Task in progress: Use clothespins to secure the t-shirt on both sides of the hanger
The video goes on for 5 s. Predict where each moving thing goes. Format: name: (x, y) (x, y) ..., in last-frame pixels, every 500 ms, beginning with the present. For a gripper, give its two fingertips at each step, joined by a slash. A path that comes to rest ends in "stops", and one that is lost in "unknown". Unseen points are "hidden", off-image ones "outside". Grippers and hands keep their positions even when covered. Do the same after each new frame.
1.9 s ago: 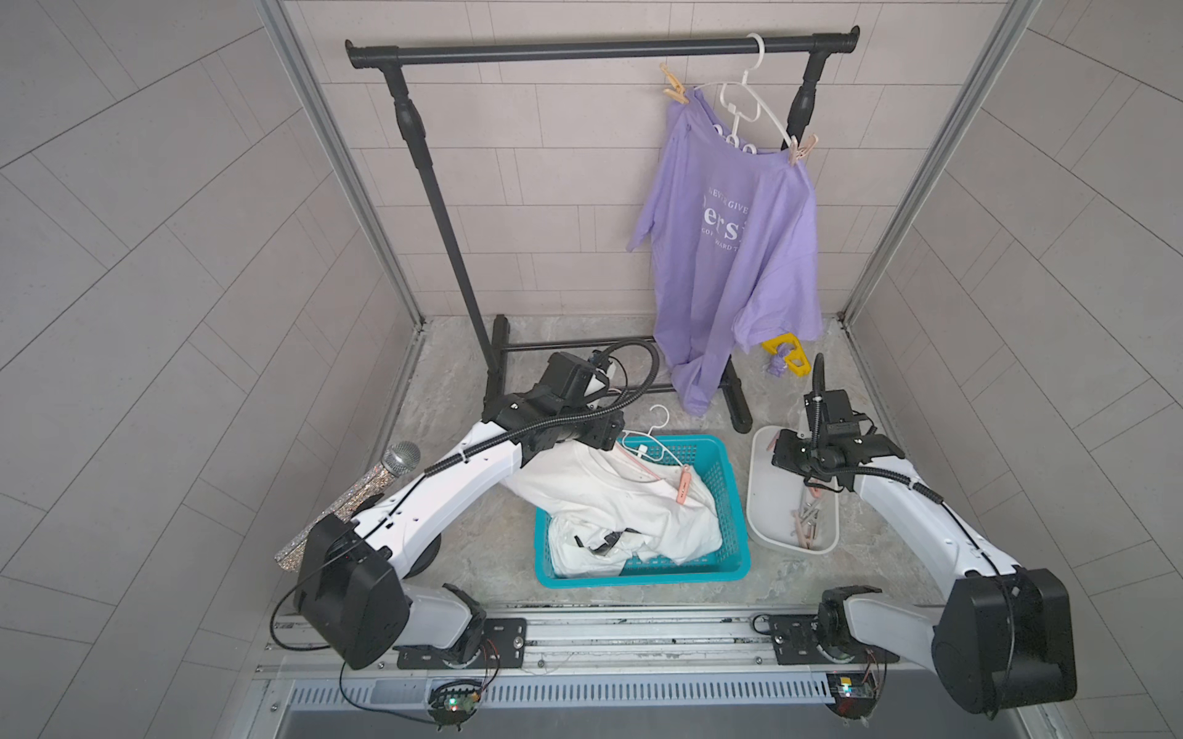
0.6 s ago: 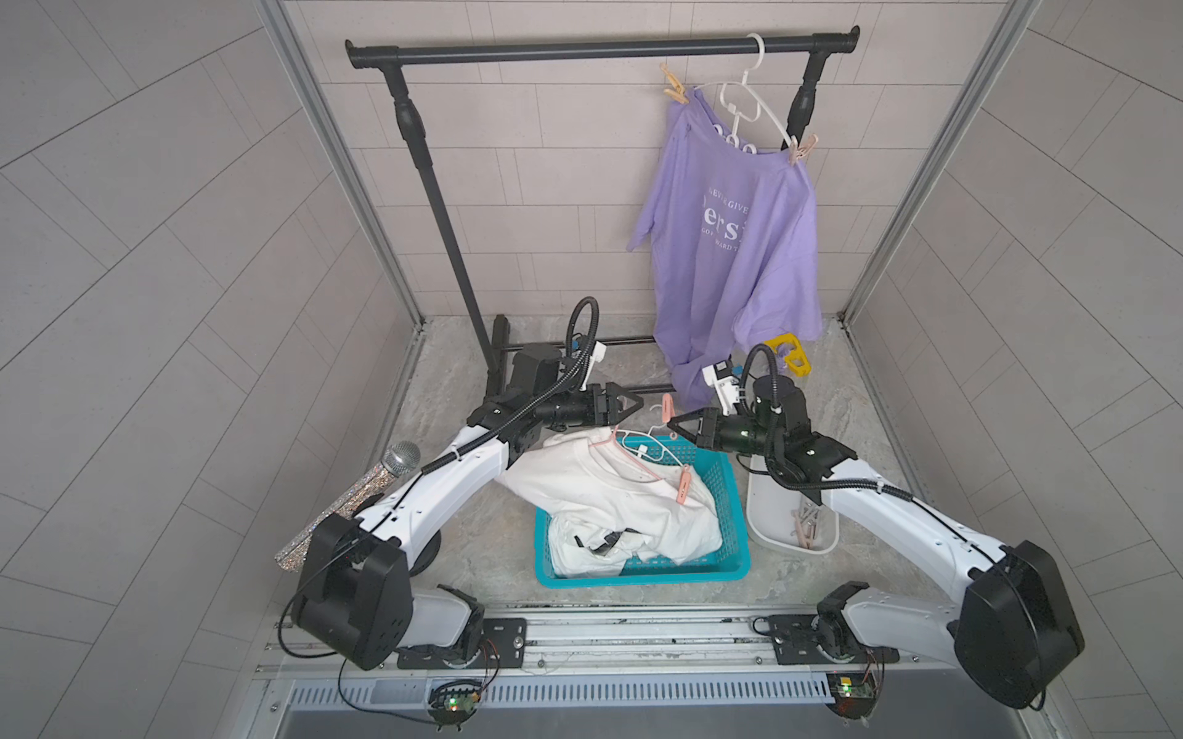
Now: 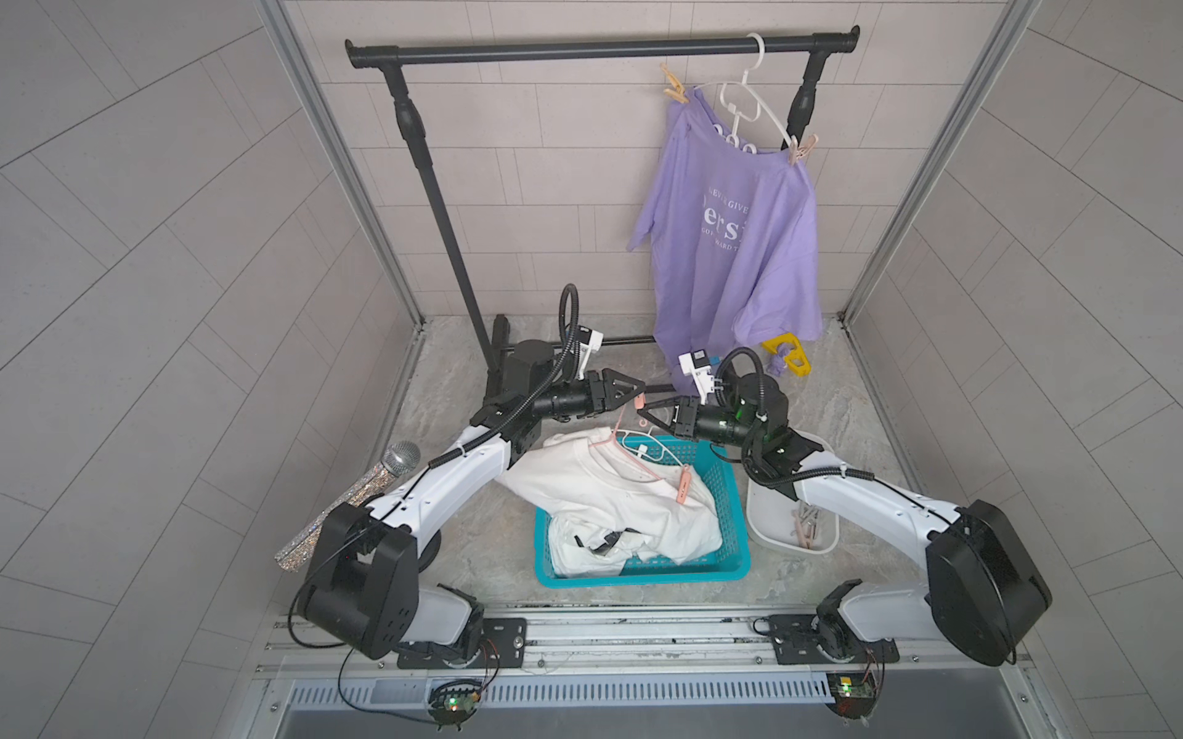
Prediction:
pink clothespin: (640, 401) (633, 393) (631, 389) (630, 387) (625, 391) (623, 394) (624, 390) stops
left gripper: (645, 381)/(645, 388) (644, 379)/(642, 385) (640, 379)/(640, 384) (638, 378)/(638, 384) (630, 374)/(629, 381) stops
right gripper: (638, 408)/(640, 414) (630, 404)/(633, 409) (628, 401)/(631, 407) (630, 402)/(632, 408) (634, 397)/(632, 403) (635, 390)/(631, 396) stops

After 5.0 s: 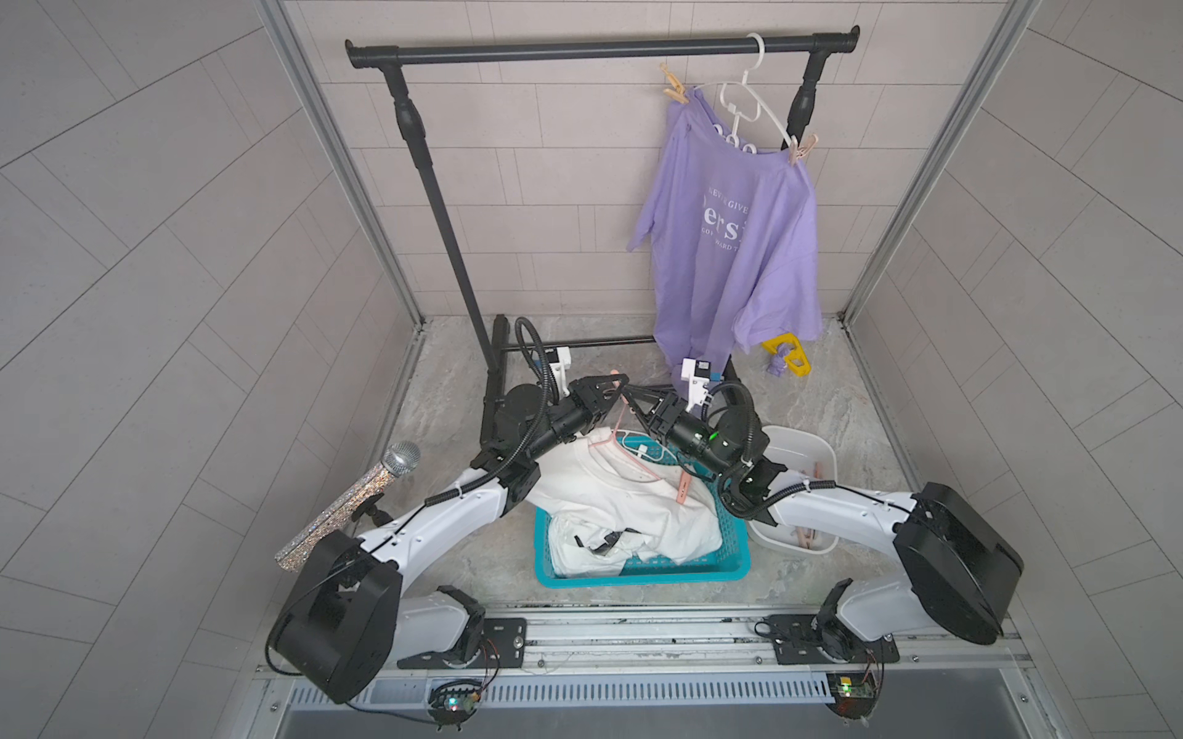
pink clothespin: (619, 382) (619, 382) (619, 382) (619, 381) (653, 386) (667, 409) (681, 430) stops
left gripper: (628, 375)/(628, 381) (628, 373)/(627, 379) (628, 373)/(627, 379) (630, 379)/(630, 384) (614, 375)/(612, 384) (616, 371)/(615, 382) (620, 368)/(620, 379) (628, 379)/(622, 390) (634, 389)/(628, 398) (635, 396)/(630, 403) (635, 399)/(631, 406)
right gripper: (627, 388)/(623, 394) (625, 388)/(621, 394) (625, 388)/(621, 394) (627, 390)/(623, 395) (662, 392)/(658, 397) (678, 413)/(676, 419) (694, 433)/(692, 439) stops

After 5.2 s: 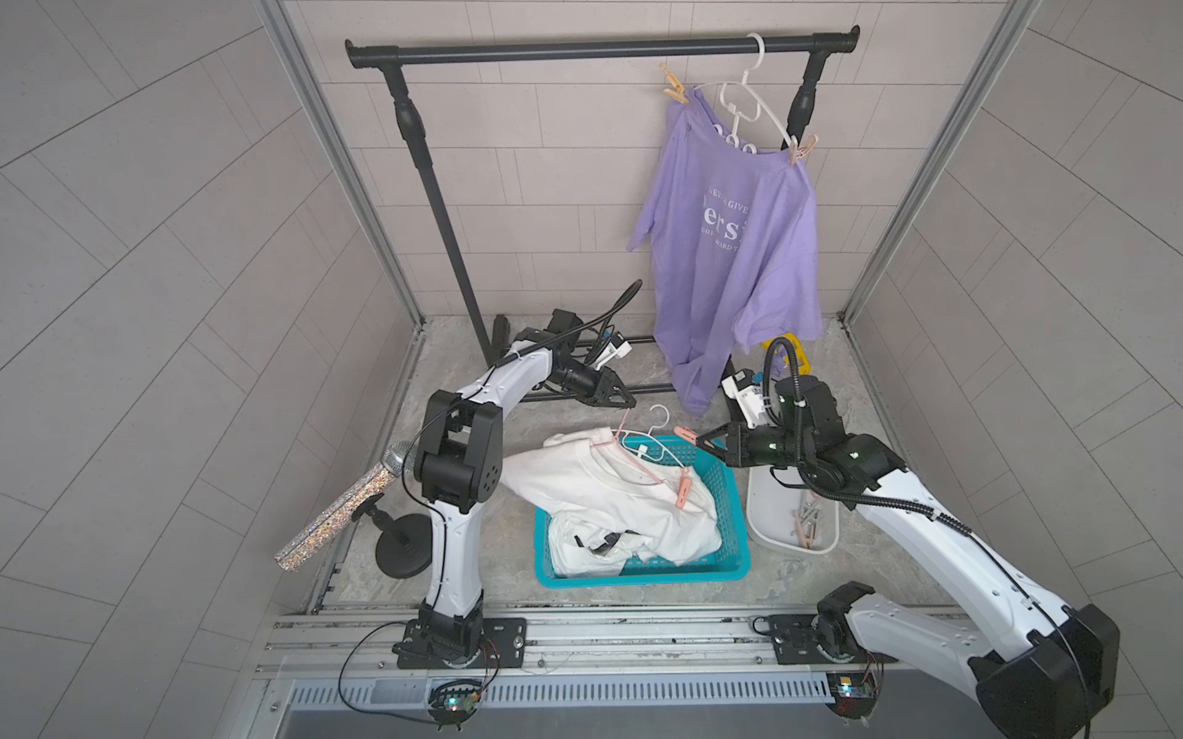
pink clothespin: (688, 436) (681, 434) (675, 433) (654, 430) (624, 427) (593, 423) (583, 435) (580, 437) (578, 438) (583, 442) (574, 436)
pink clothespin: (684, 490) (686, 453) (689, 416) (692, 400) (695, 400) (699, 399) (694, 397) (695, 398) (697, 399) hidden hidden
pink hanger: (619, 454) (620, 431) (621, 407) (624, 398) (628, 399) (632, 401) (630, 401) (628, 402) (629, 406) stops
left gripper: (636, 401)/(632, 406) (631, 372)/(628, 378) (627, 342)/(625, 349) (628, 332)/(626, 339) (634, 334)/(632, 342) (640, 336)/(638, 344) (639, 337)/(637, 344) (638, 340)/(637, 347) stops
right gripper: (699, 438)/(697, 445) (693, 437)/(691, 444) (688, 436)/(686, 442) (667, 434)/(665, 440) (635, 431)/(633, 438) (603, 429)/(601, 436) (594, 440)/(592, 446) (589, 442)/(587, 448) (585, 436)/(581, 443) (583, 425)/(579, 434) (606, 413)/(603, 423)

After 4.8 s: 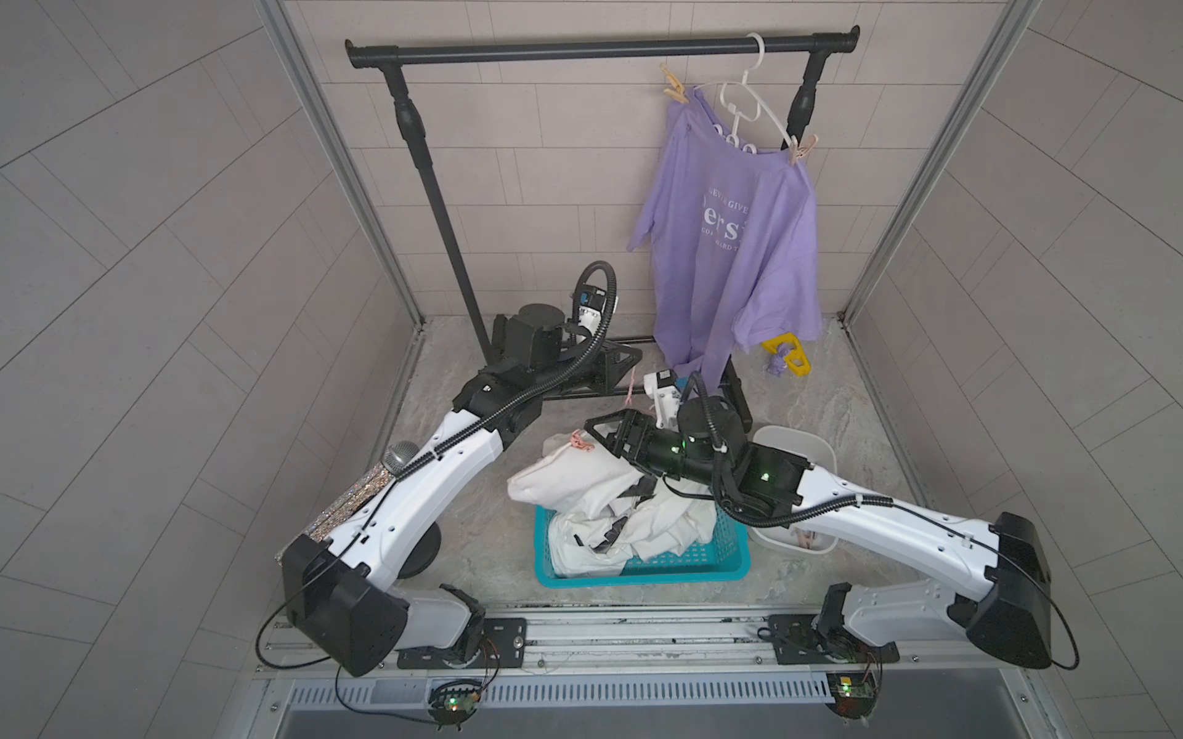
pink clothespin: (580, 442) (564, 427) (548, 412) (539, 399) (535, 392) (532, 394) (532, 397) (532, 401) (531, 398) (532, 394) (540, 386)
pink clothespin: hidden (704, 416) (694, 404) (693, 395) stops
pink hanger: (632, 416) (627, 406) (616, 397) (612, 387) (610, 380) (608, 380) (607, 383) (606, 386) (606, 385) (607, 383) (610, 376)
white t-shirt with black print: (617, 491) (614, 486) (608, 478) (606, 470) stops
left gripper: (641, 351)/(640, 358) (636, 344)/(634, 351) (620, 333)/(620, 340) (611, 321)/(611, 328) (606, 313)/(606, 321) (603, 313)/(603, 321) (603, 316)/(603, 324) (603, 320)/(603, 327) stops
right gripper: (588, 419)/(584, 429) (632, 405)/(630, 414) (689, 402)/(687, 411) (725, 410)/(723, 419) (724, 417)/(722, 426) (708, 420)/(706, 428) (692, 423)/(690, 431) (677, 427)/(675, 434) stops

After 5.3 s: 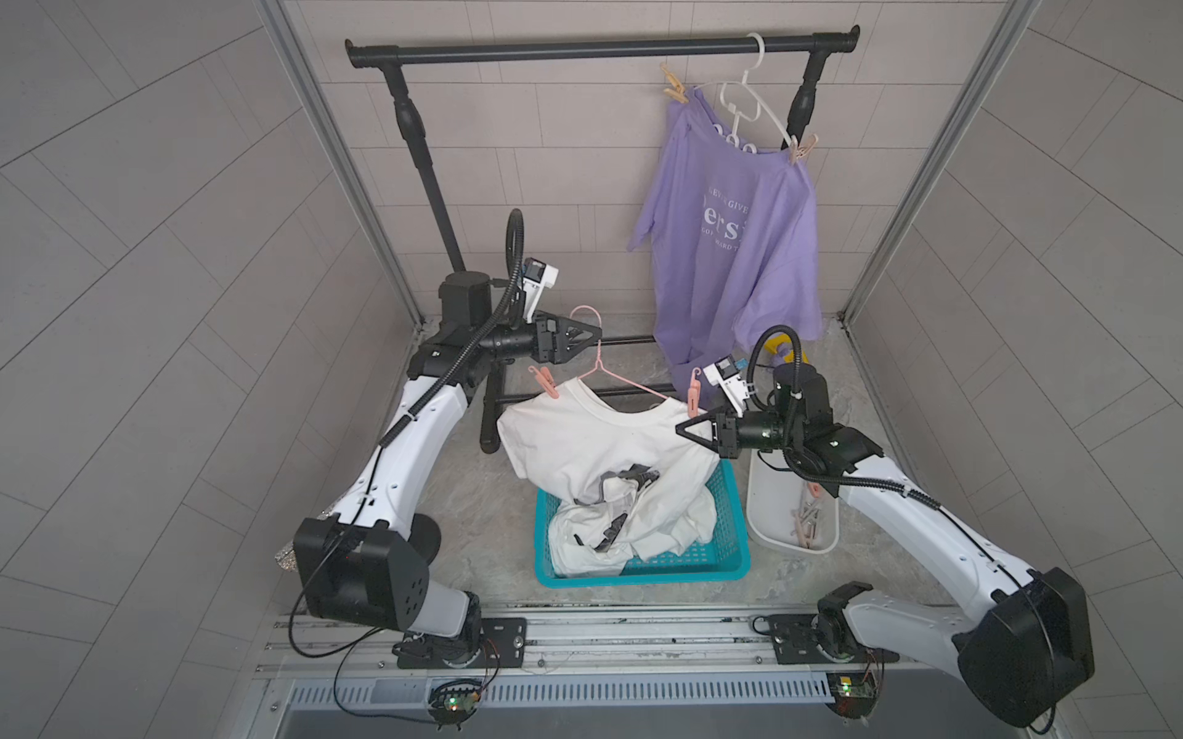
pink clothespin: (545, 381) (568, 334) (579, 283) (584, 230) (591, 177) (607, 141) (617, 117) (617, 126) (618, 129) (600, 128) (600, 127)
pink clothespin: (693, 392) (712, 364) (721, 321) (721, 267) (727, 215) (738, 183) (742, 163) (729, 173) (732, 184) (740, 189) (744, 189)
pink hanger: (612, 371) (630, 334) (641, 284) (643, 230) (650, 177) (664, 139) (671, 113) (666, 126) (668, 136) stops
white t-shirt with black print: (608, 462) (624, 442) (636, 410) (640, 374) (646, 340) (652, 314) (657, 292) (653, 293) stops
left gripper: (601, 327)/(601, 338) (588, 330)/(586, 339) (576, 342)/(574, 352) (570, 351)/(569, 361) (569, 357)/(567, 366) (569, 357)/(567, 366) (569, 357)/(567, 366) (570, 357)/(568, 366) (575, 357)/(574, 366) (587, 360)/(585, 369) (612, 375)/(610, 386)
right gripper: (677, 425)/(677, 432) (692, 395)/(691, 402) (700, 352)/(699, 359) (703, 298)/(702, 306) (712, 248)/(710, 256) (723, 216)/(721, 224) (728, 194)/(726, 202) (718, 198)/(716, 206) (719, 214)/(715, 223) (711, 237)/(706, 247) (722, 303)/(716, 312)

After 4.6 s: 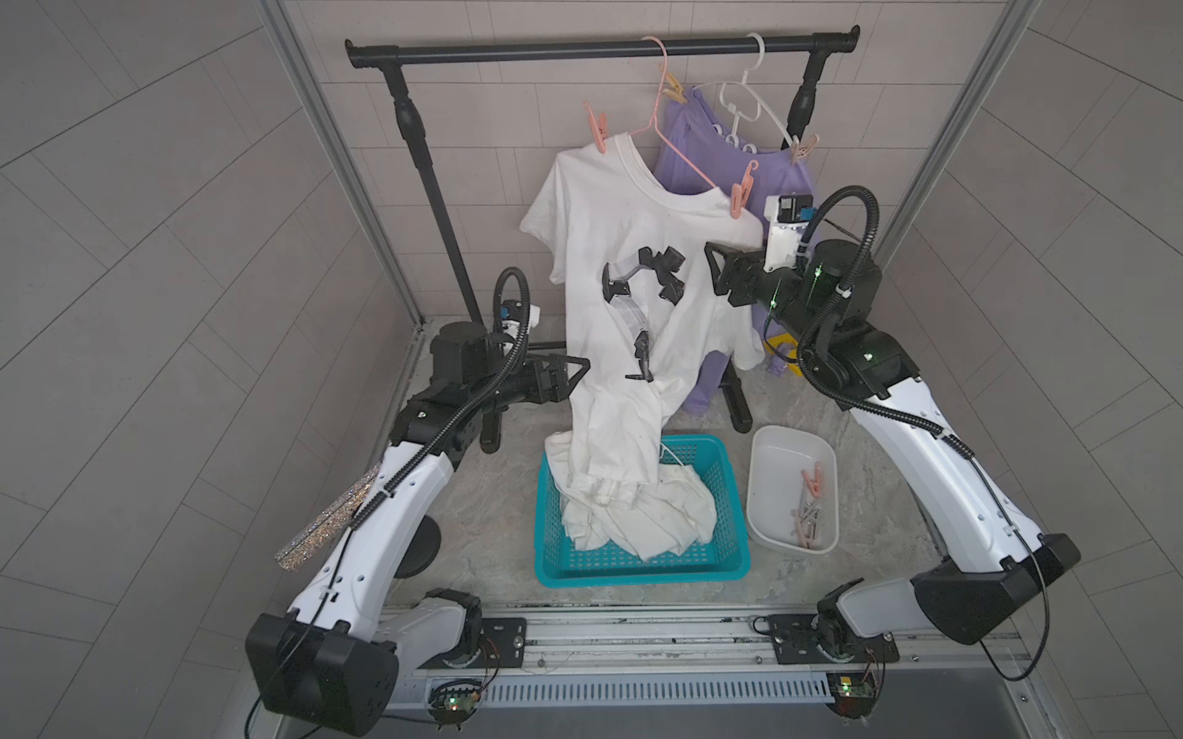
white t-shirt with black print: (643, 297) (651, 297) (651, 297) (651, 294) (650, 294) (649, 294) (647, 294) (640, 290) (638, 279) (638, 258) (643, 251)
left gripper: (590, 360)/(588, 369) (617, 379)/(616, 390) (630, 397)/(623, 423) (653, 373)/(641, 395) (640, 366)/(631, 391) (628, 358)/(621, 386) (601, 379)/(595, 408) (588, 394)/(582, 421) (577, 397)/(571, 427) (573, 405)/(567, 435) (573, 409)/(567, 438)
right gripper: (710, 242)/(704, 251) (725, 318)/(719, 327) (726, 388)/(721, 399) (732, 406)/(726, 416) (703, 402)/(699, 412) (675, 397)/(671, 408) (643, 377)/(640, 388) (623, 351)/(619, 362) (597, 305)/(593, 316) (603, 255)/(598, 277) (602, 273)/(601, 301)

